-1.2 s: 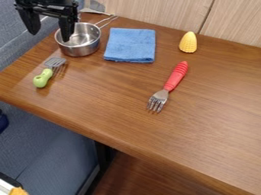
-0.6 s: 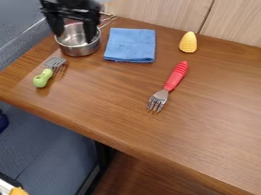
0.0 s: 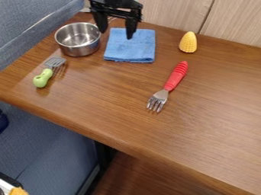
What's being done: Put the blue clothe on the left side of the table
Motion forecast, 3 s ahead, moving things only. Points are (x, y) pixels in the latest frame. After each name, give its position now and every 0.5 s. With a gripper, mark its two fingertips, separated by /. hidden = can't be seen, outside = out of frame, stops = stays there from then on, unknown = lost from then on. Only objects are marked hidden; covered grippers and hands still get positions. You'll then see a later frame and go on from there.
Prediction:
blue folded cloth: (130, 45) (130, 45) (129, 48) (113, 61) (92, 80) (84, 88) (83, 90)
black robot gripper: (103, 33)/(129, 39) (118, 42)/(142, 47) (118, 48)/(141, 54) (103, 61)/(126, 68) (81, 78)/(104, 88) (73, 84)/(97, 95) (73, 73)/(98, 84)

